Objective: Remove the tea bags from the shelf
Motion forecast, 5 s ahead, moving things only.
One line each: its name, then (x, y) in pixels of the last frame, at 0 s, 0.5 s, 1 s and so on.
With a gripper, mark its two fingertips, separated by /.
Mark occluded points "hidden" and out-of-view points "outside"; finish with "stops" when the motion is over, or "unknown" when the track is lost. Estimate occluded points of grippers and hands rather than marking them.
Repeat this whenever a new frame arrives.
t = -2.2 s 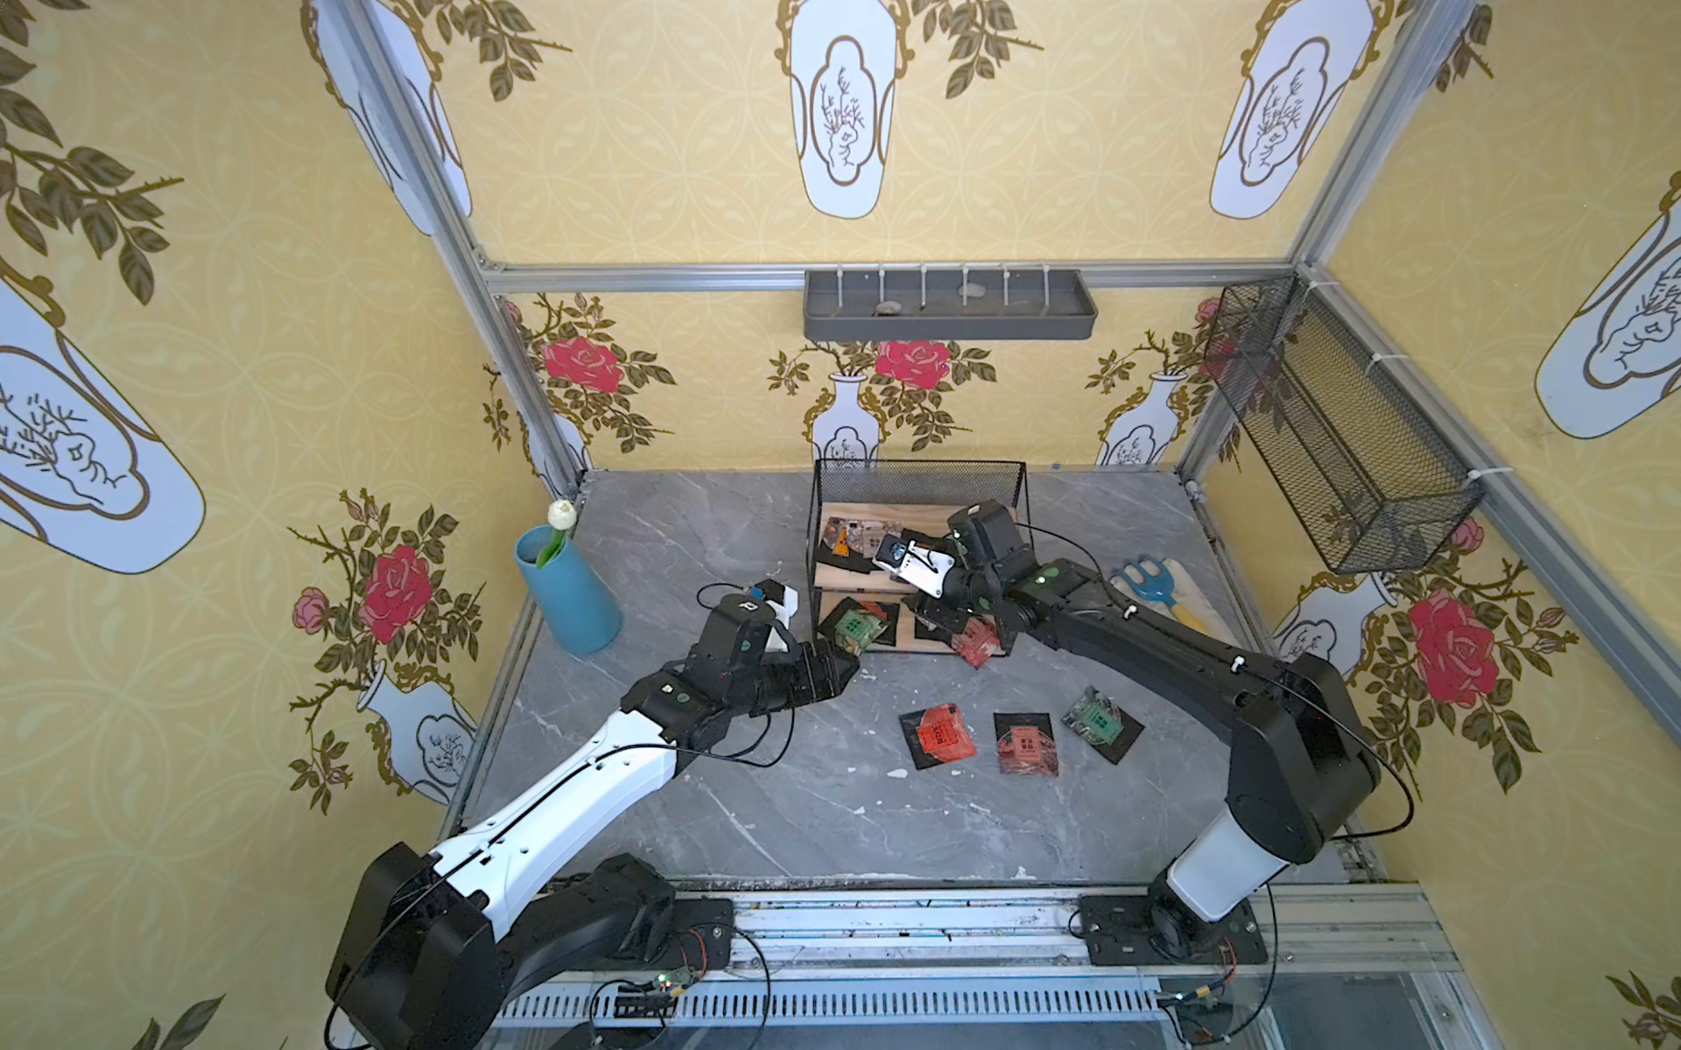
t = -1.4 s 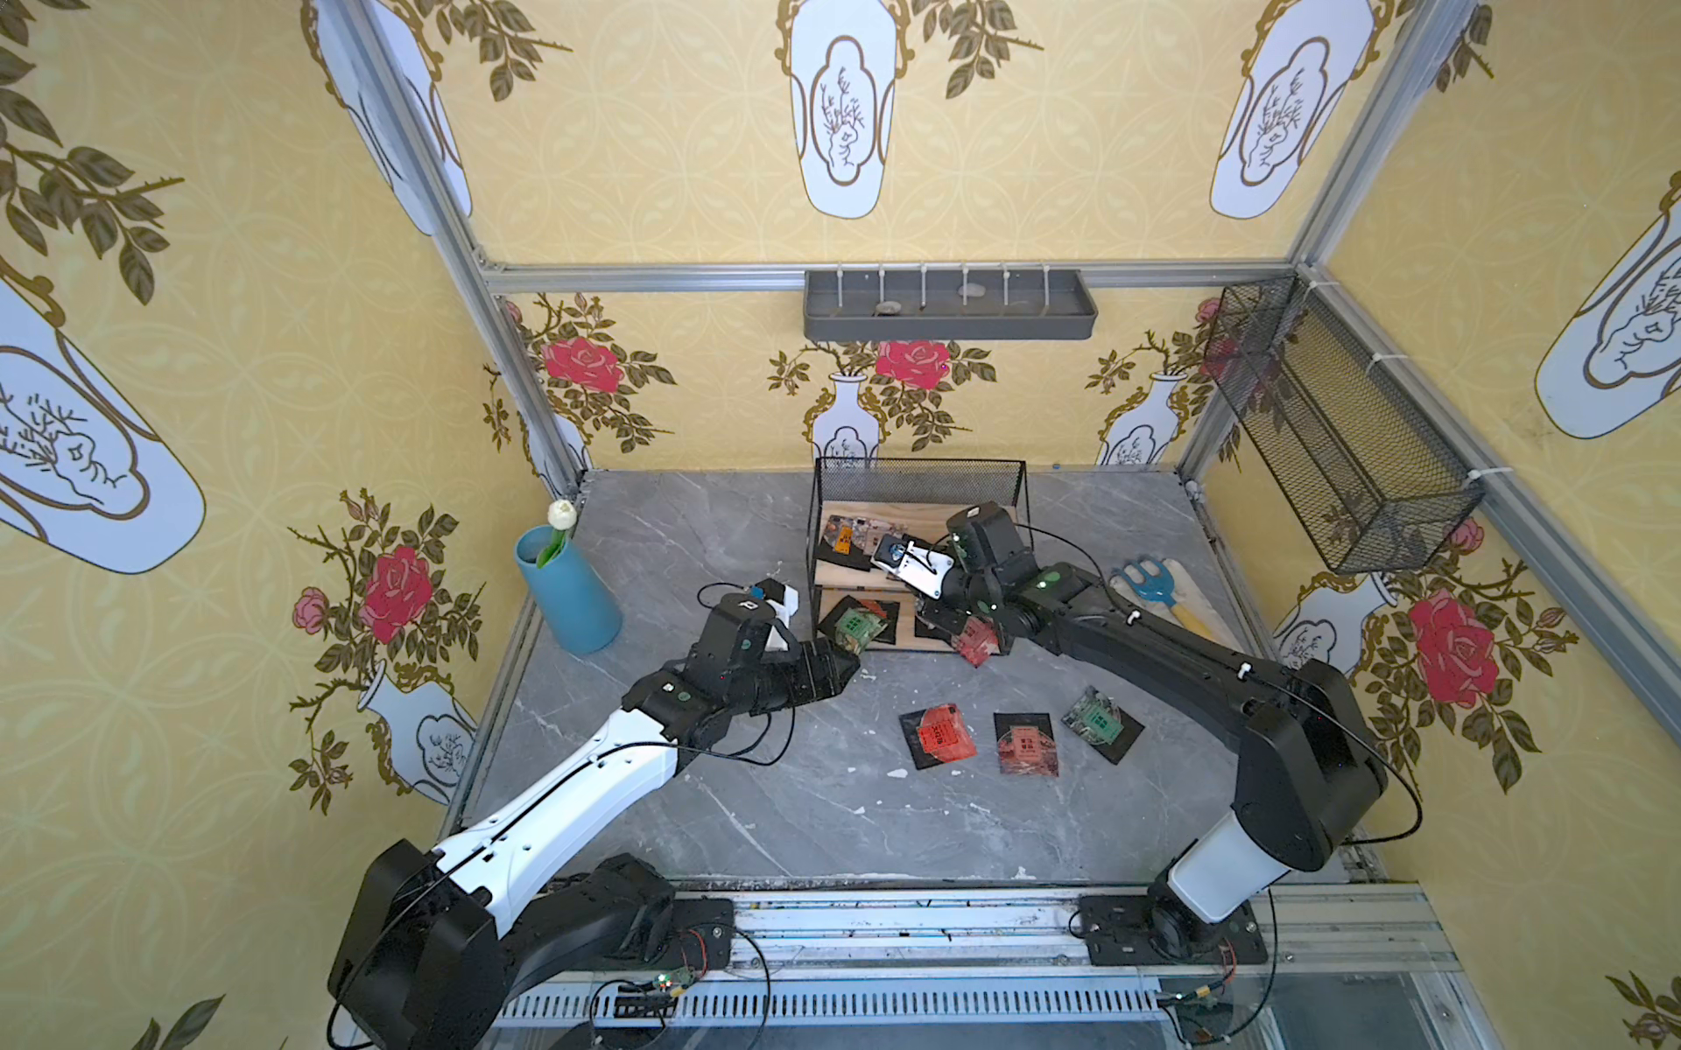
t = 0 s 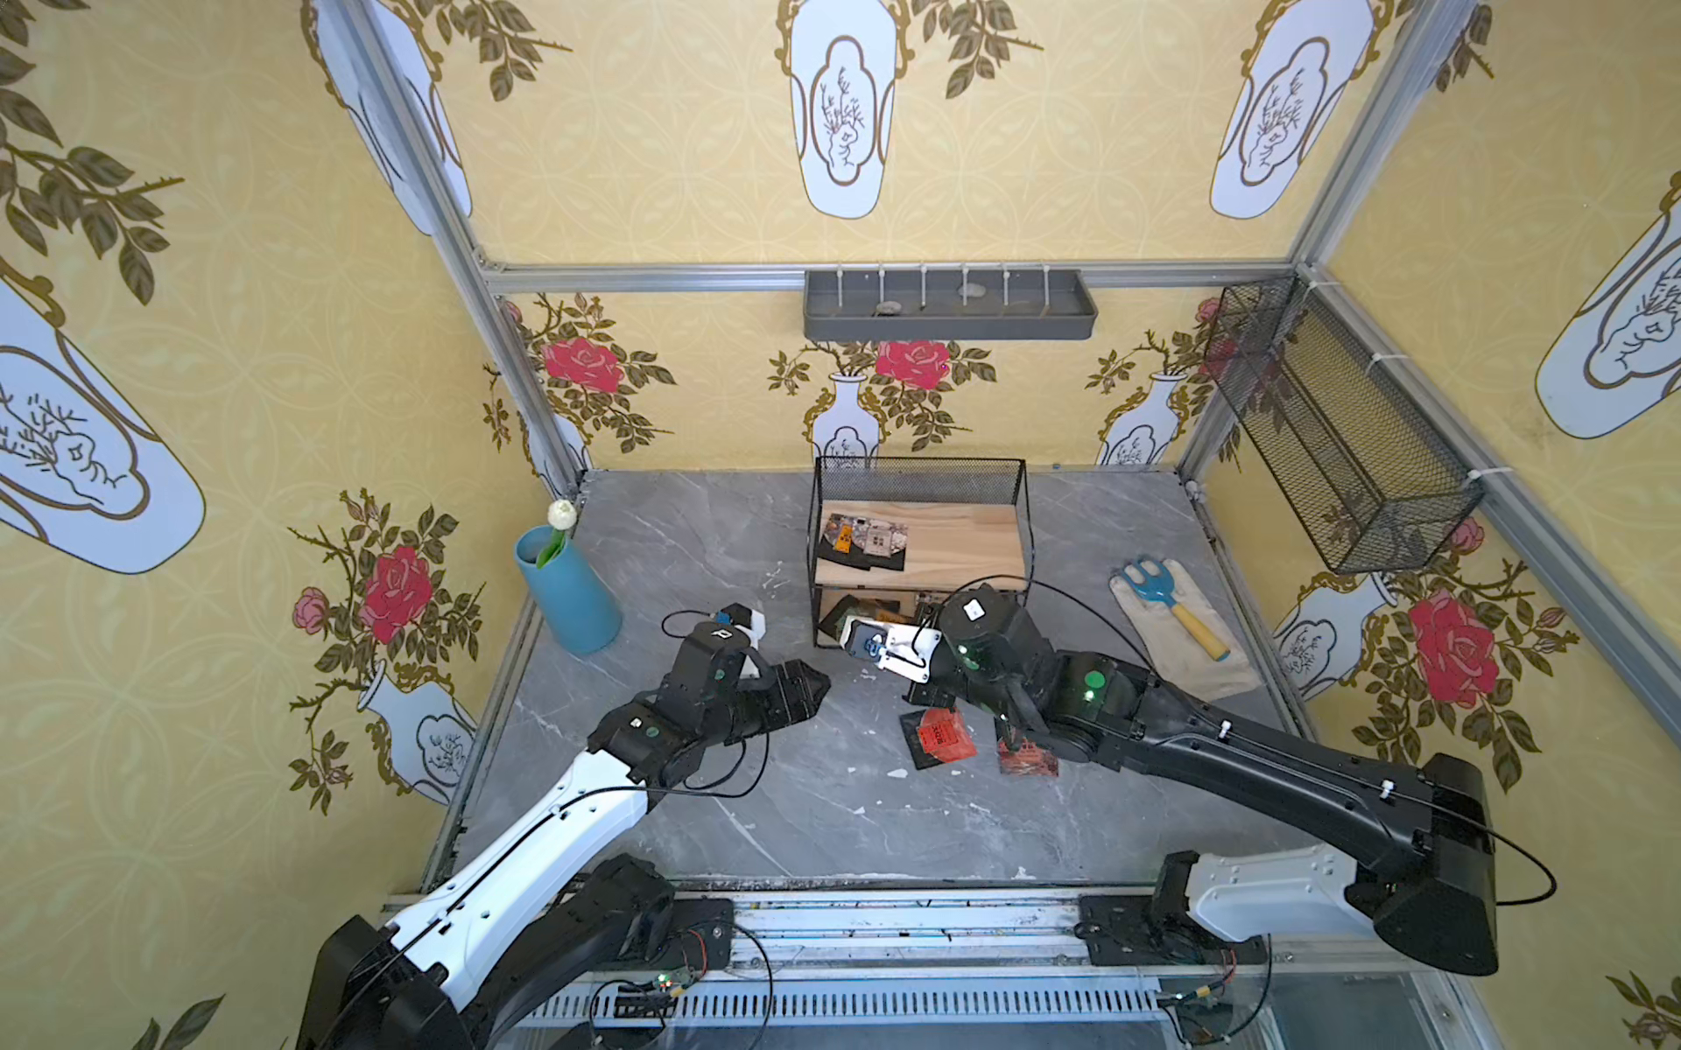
orange-label tea bag: (869, 617) hidden hidden hidden hidden (856, 751) stops
robot's left gripper: (785, 697)/(828, 682) (752, 725)/(794, 703) (748, 731)/(790, 707) (747, 733)/(789, 708) (747, 734)/(789, 709) (744, 728)/(785, 703) (744, 682)/(785, 657) (751, 621)/(783, 597) (764, 566)/(784, 547) (789, 548)/(807, 525) (810, 552)/(827, 530)
robot's right gripper: (884, 630)/(885, 627) (869, 692)/(870, 689) (854, 727)/(854, 724) (849, 762)/(849, 759) (845, 780)/(848, 767) (838, 775)/(844, 749) (844, 704)/(864, 673) (880, 639)/(904, 620) (887, 624)/(910, 611) (892, 615)/(915, 604) (897, 615)/(919, 605)

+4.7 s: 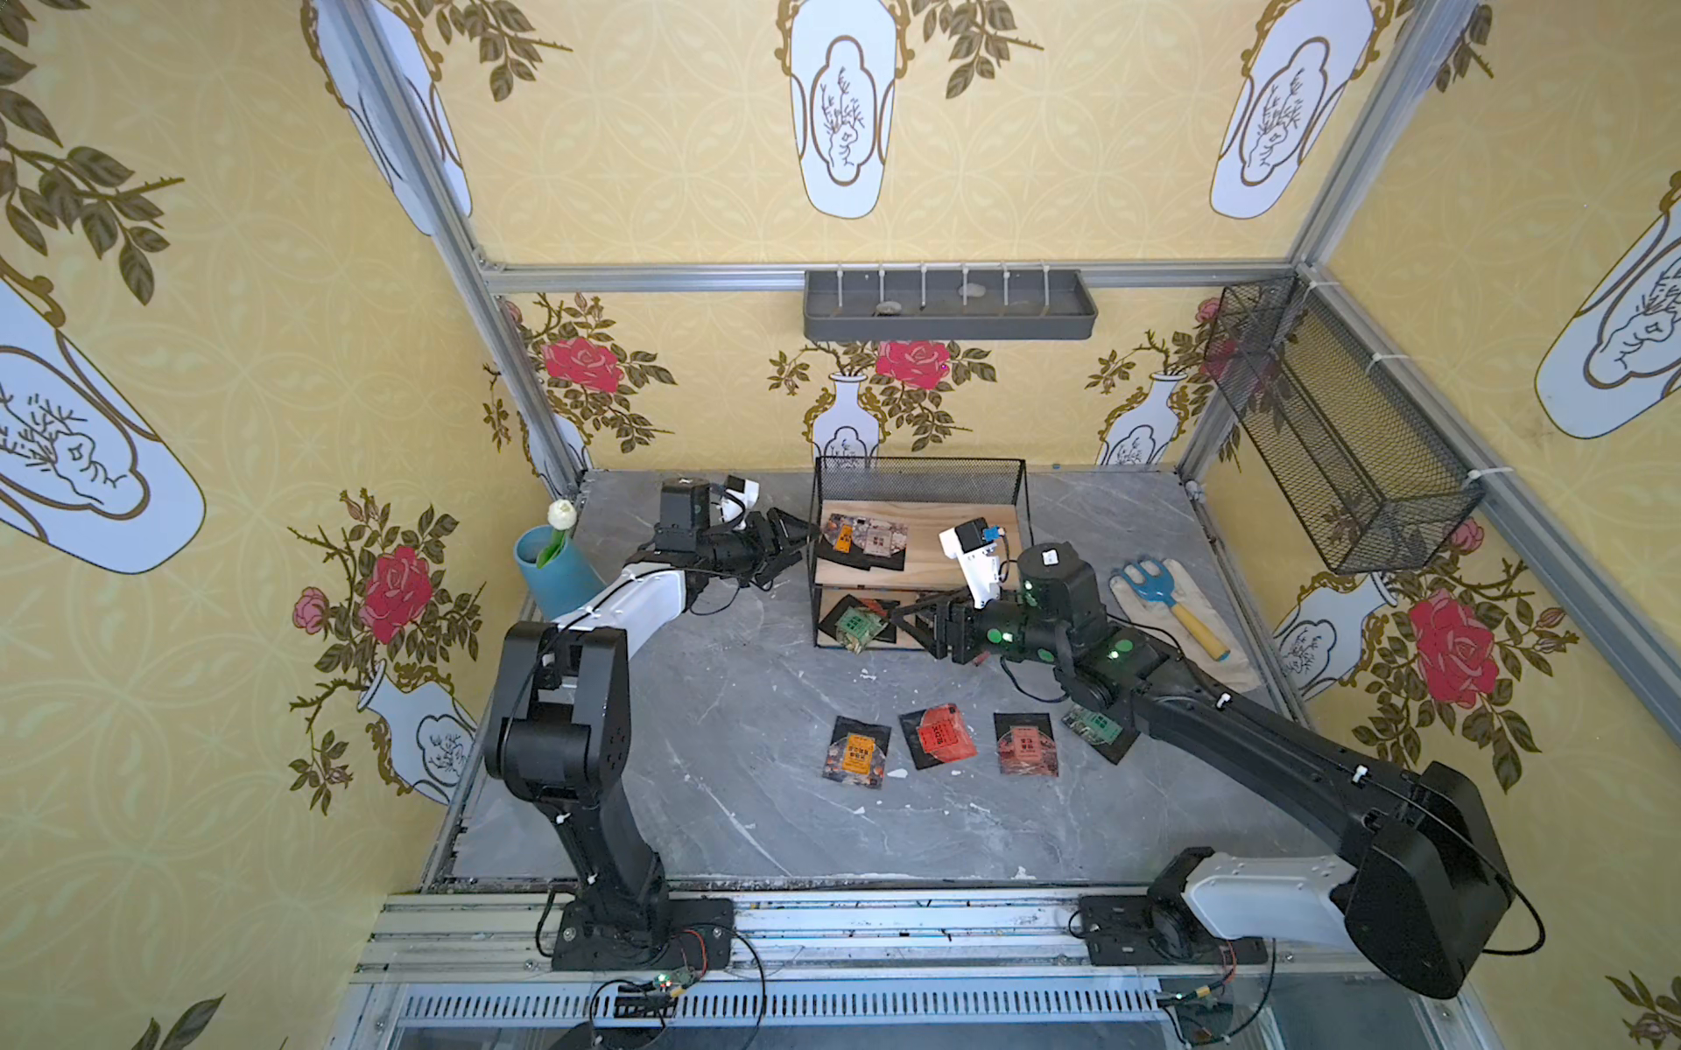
orange-label tea bag: (843, 541) (843, 541) (843, 541) (843, 541) (839, 542) (835, 543) (827, 543) (818, 541) (798, 541) (780, 577) (766, 622)
robot's left gripper: (801, 553)/(818, 530) (814, 554)/(831, 533) (817, 556)/(830, 541) (808, 557)/(825, 539) (817, 559)/(837, 539) (809, 558)/(822, 544) (813, 549)/(815, 547) (808, 540)/(808, 540) (786, 542)/(786, 542) (753, 555)/(753, 555) (752, 628)/(752, 628)

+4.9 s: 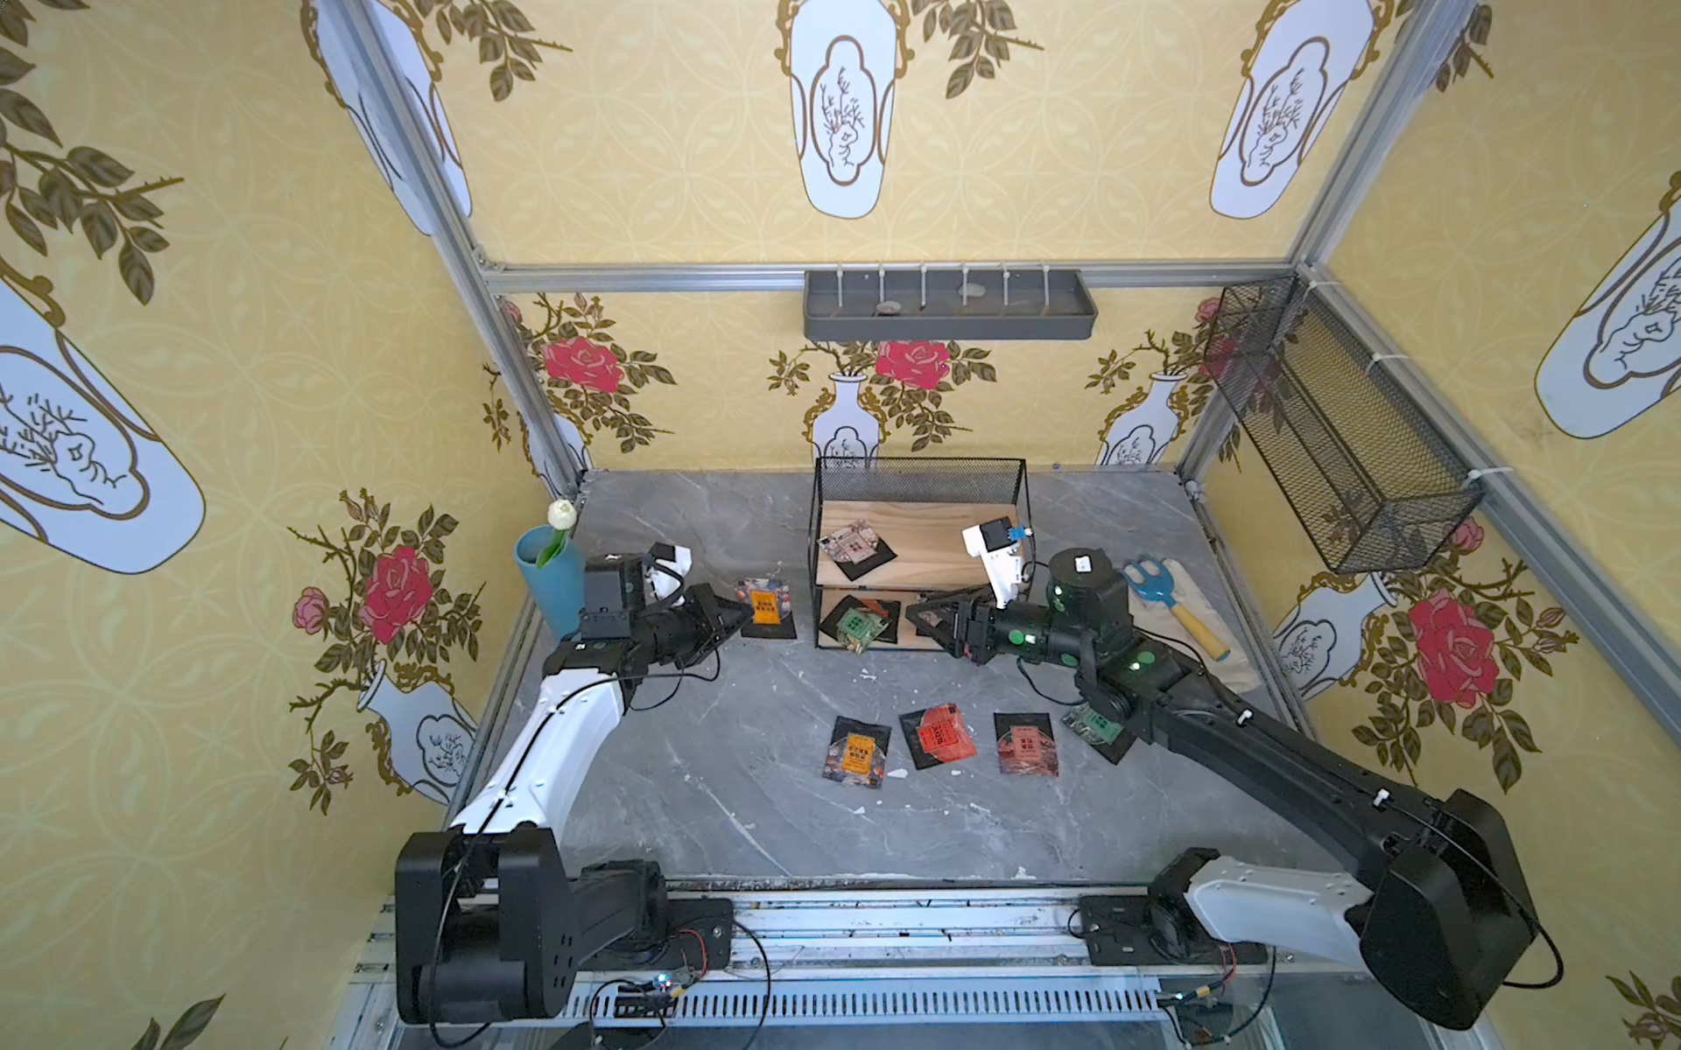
orange-label tea bag: (764, 606) (775, 685) (785, 732) stops
robot's left gripper: (750, 610)/(750, 610) (762, 688)/(762, 688) (773, 735)/(773, 735) (766, 756)/(773, 748) (748, 747)/(771, 722) (743, 712)/(770, 685) (754, 639)/(779, 612) (768, 578)/(791, 550) (804, 558)/(824, 531) (824, 565)/(843, 539) (814, 566)/(829, 545)

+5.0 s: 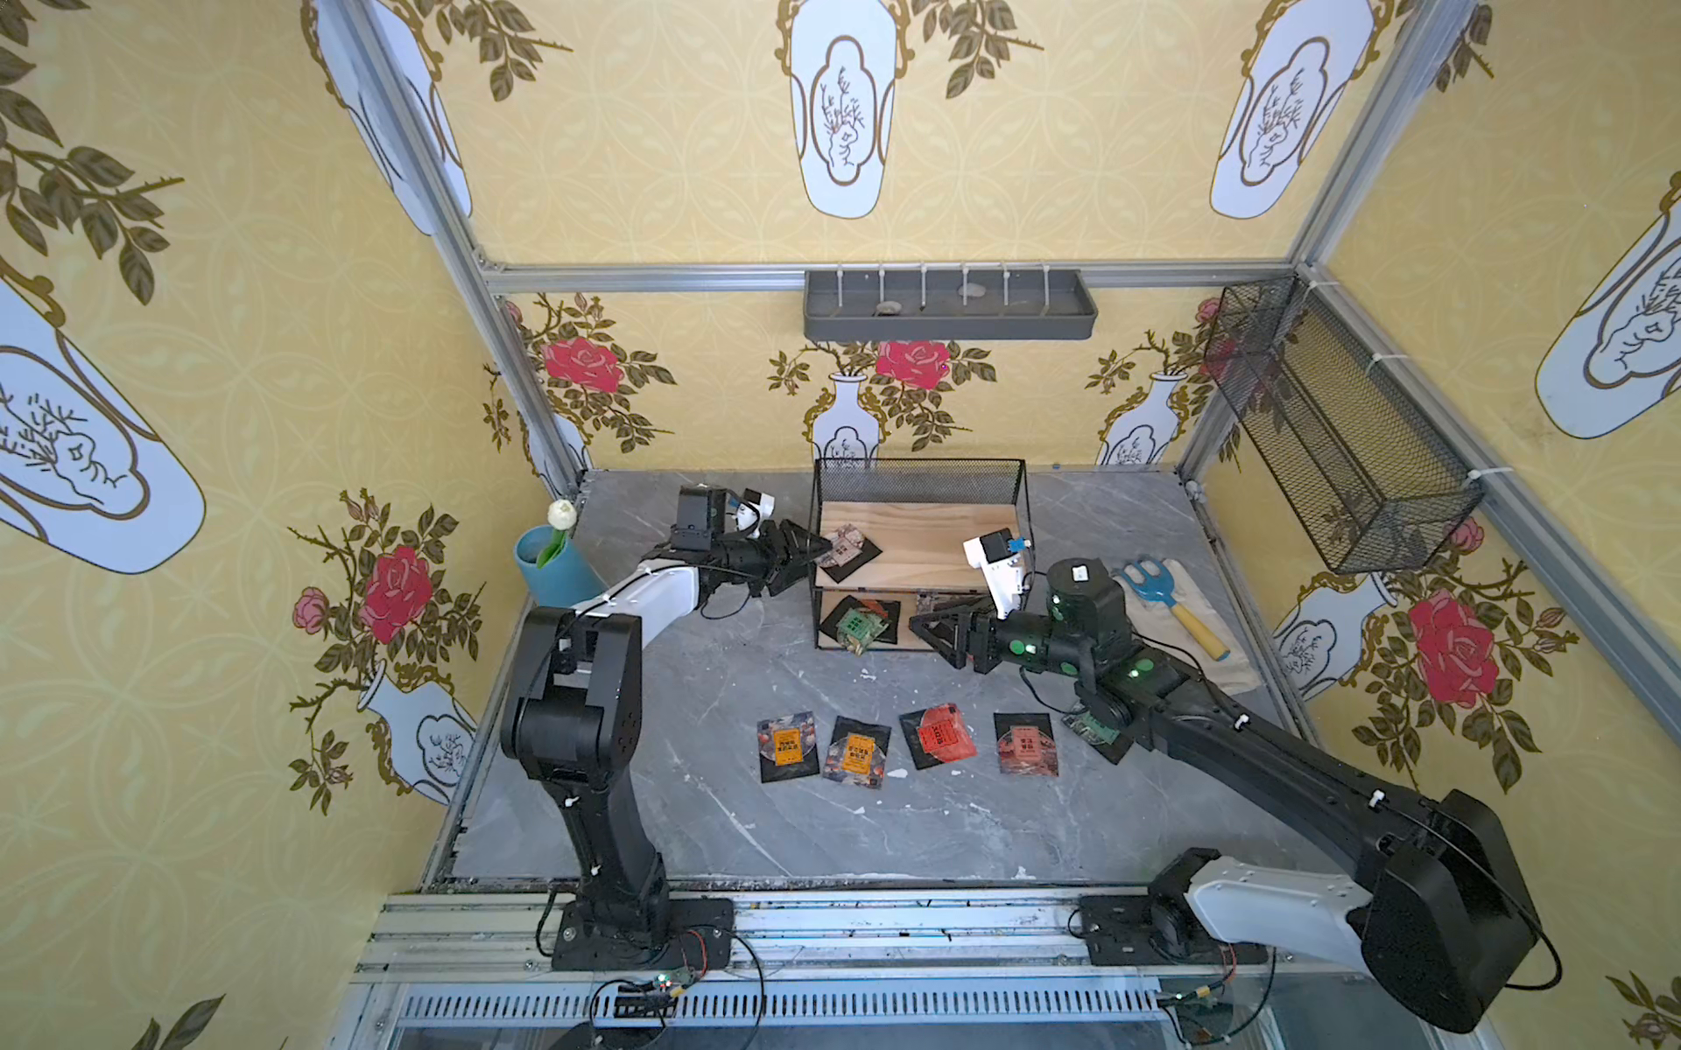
beige floral tea bag: (846, 551) (830, 554) (813, 575) (796, 597) (783, 614) stops
robot's left gripper: (814, 566)/(829, 545) (810, 553)/(814, 547) (789, 547)/(791, 544) (769, 557)/(770, 556) (761, 572)/(772, 556) (762, 606)/(780, 585) (781, 630)/(798, 608) (788, 633)/(805, 611) (779, 606)/(799, 584) (769, 650)/(796, 631) (753, 692)/(784, 673)
robot's right gripper: (912, 621)/(935, 608) (911, 621)/(934, 608) (911, 622)/(933, 610) (911, 622)/(934, 610) (912, 622)/(934, 609) (912, 622)/(935, 610) (913, 623)/(936, 611) (917, 621)/(940, 608) (934, 630)/(961, 617) (911, 731)/(939, 689) (882, 727)/(901, 677)

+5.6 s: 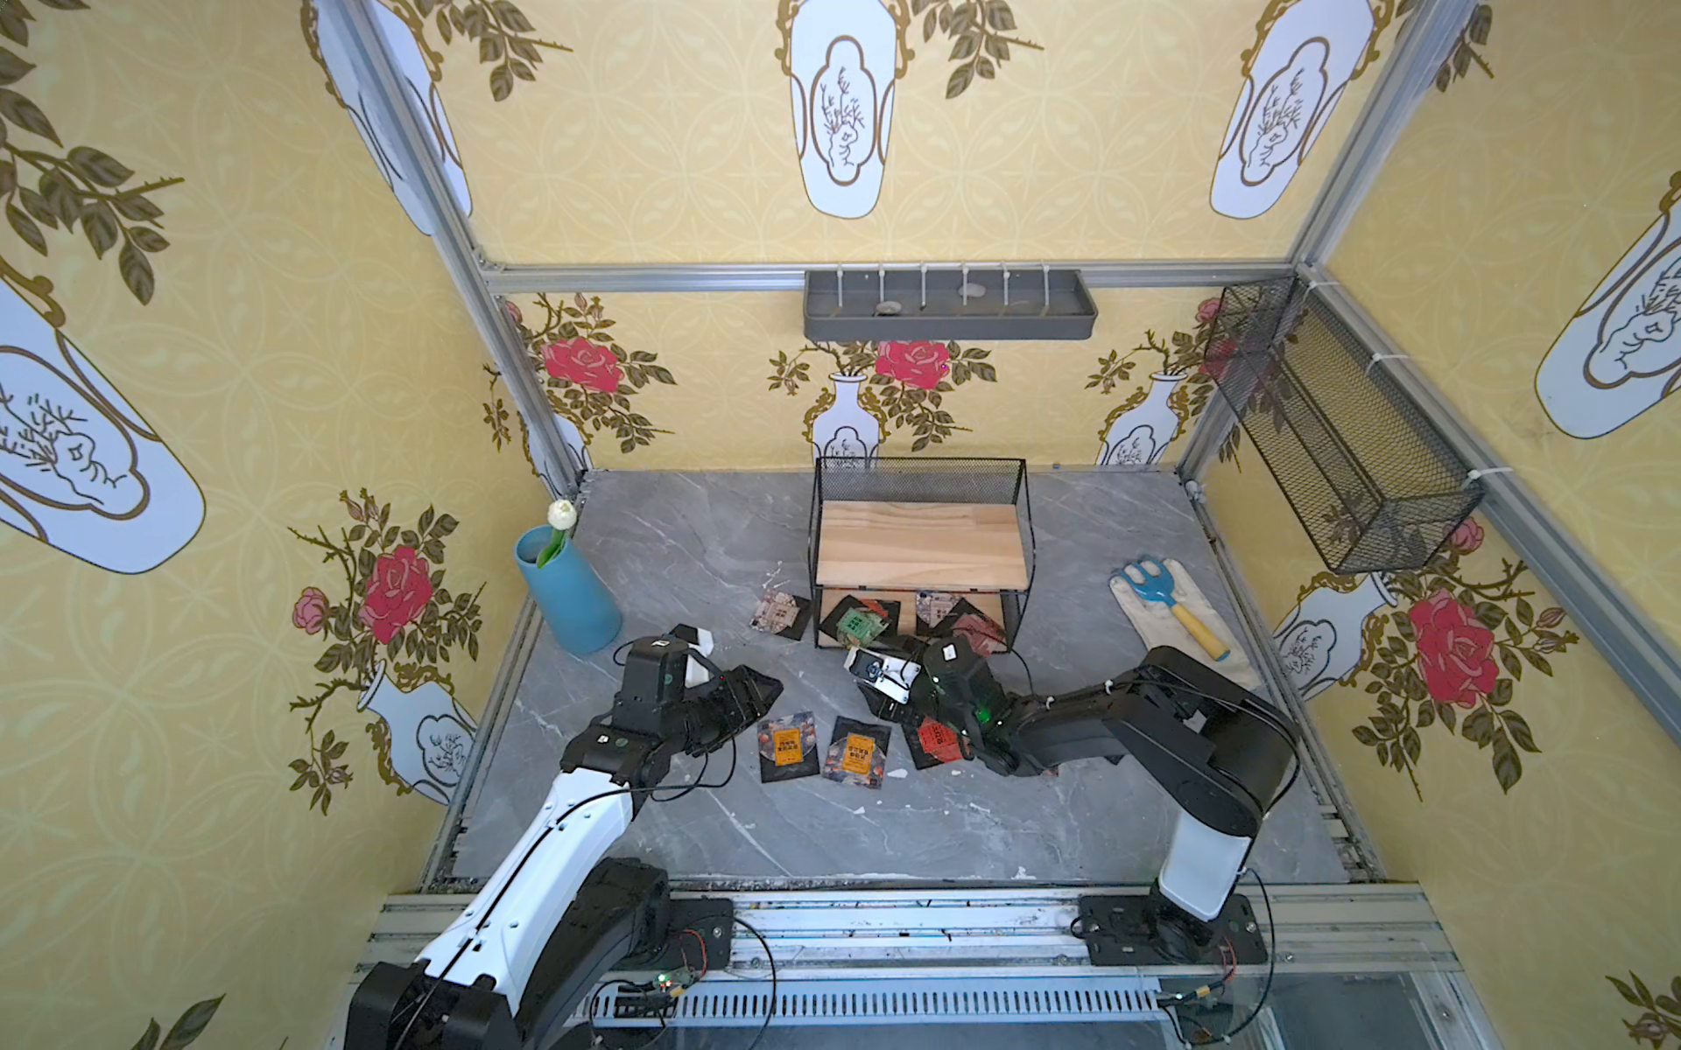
green-label tea bag: (854, 625) (854, 625) (854, 625) (854, 621) (856, 619) (859, 615) (857, 629) (843, 659) (809, 686) (754, 710) (722, 740)
robot's left gripper: (751, 708)/(780, 686) (751, 712)/(780, 689) (751, 717)/(781, 694) (754, 716)/(783, 692) (756, 716)/(785, 692) (756, 716)/(785, 693) (756, 713)/(784, 689) (738, 716)/(769, 690) (697, 720)/(732, 685) (666, 725)/(700, 685) (661, 726)/(694, 685)
robot's right gripper: (861, 683)/(879, 640) (852, 674)/(868, 633) (855, 668)/(869, 631) (853, 660)/(865, 630) (860, 650)/(864, 640) (861, 638)/(862, 636) (873, 638)/(874, 636) (866, 661)/(867, 659) (826, 713)/(827, 711) (772, 725)/(772, 723) (739, 750)/(739, 748)

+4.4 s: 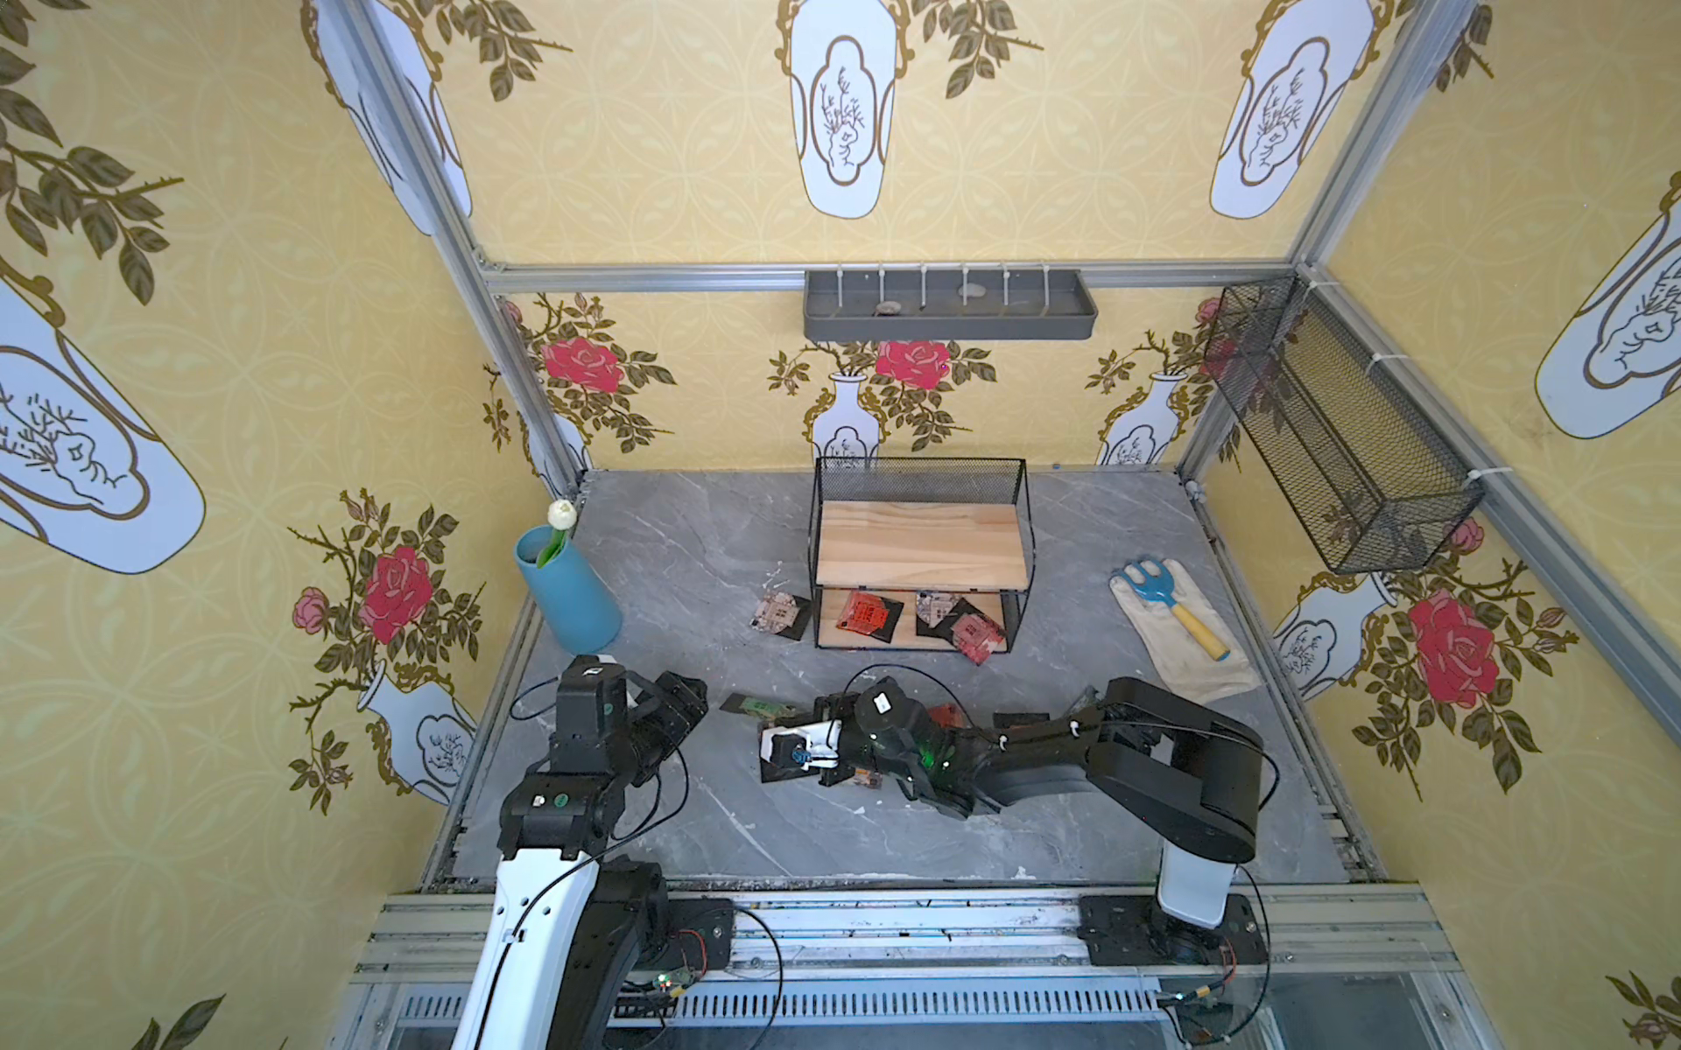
green-label tea bag: (759, 706) (722, 738) (722, 753) stops
robot's left gripper: (669, 725)/(702, 685) (661, 725)/(694, 684) (662, 727)/(695, 686) (675, 727)/(707, 688) (734, 715)/(769, 687) (775, 704)/(811, 681) (778, 705)/(814, 682) (775, 703)/(810, 680) (771, 701)/(807, 677) stops
robot's right gripper: (778, 723)/(778, 720) (740, 747)/(740, 745) (740, 777)/(739, 758) (753, 764)/(753, 730) (834, 707)/(845, 668) (872, 687)/(891, 645) (870, 666)/(891, 625) (866, 658)/(886, 617) (863, 655)/(883, 616) (860, 648)/(875, 616) (863, 646)/(870, 630)

